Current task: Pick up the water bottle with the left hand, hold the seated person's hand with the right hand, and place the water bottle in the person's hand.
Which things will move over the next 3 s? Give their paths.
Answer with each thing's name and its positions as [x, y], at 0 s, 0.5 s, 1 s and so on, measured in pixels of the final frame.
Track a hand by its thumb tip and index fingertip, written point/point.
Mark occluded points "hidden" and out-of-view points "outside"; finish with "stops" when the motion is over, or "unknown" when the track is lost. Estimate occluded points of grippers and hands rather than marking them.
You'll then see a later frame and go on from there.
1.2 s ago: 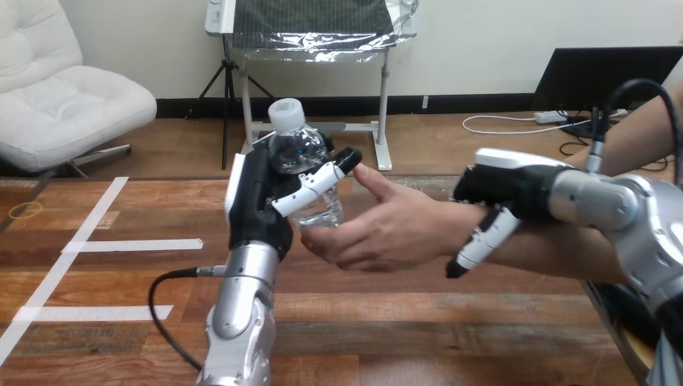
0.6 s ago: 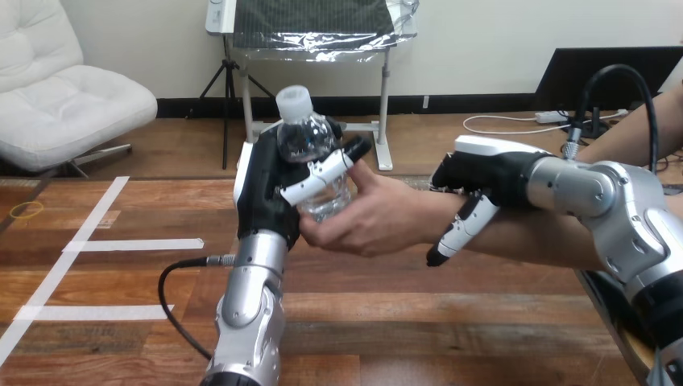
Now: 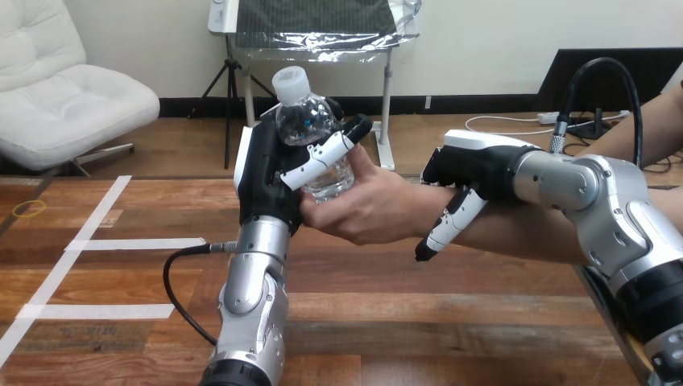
clear plastic water bottle: [315, 138] [316, 135] [318, 134] [321, 133] [327, 135] [335, 138] [340, 146]
left robot hand: [367, 121]/[334, 103] [369, 121]/[337, 103] [371, 122]/[340, 102] [374, 123]/[343, 100] [377, 124]/[353, 98] [381, 125]/[364, 96] [354, 115]/[348, 87]
right robot hand: [419, 256]/[424, 179] [419, 256]/[424, 180] [421, 256]/[425, 181] [422, 257]/[426, 181] [426, 261]/[430, 187] [430, 267]/[435, 195] [420, 260]/[430, 205]
human hand: [351, 147]/[304, 198] [354, 146]/[304, 194] [356, 147]/[306, 193] [359, 147]/[309, 193] [364, 147]/[314, 195] [370, 146]/[319, 198] [374, 150]/[324, 203]

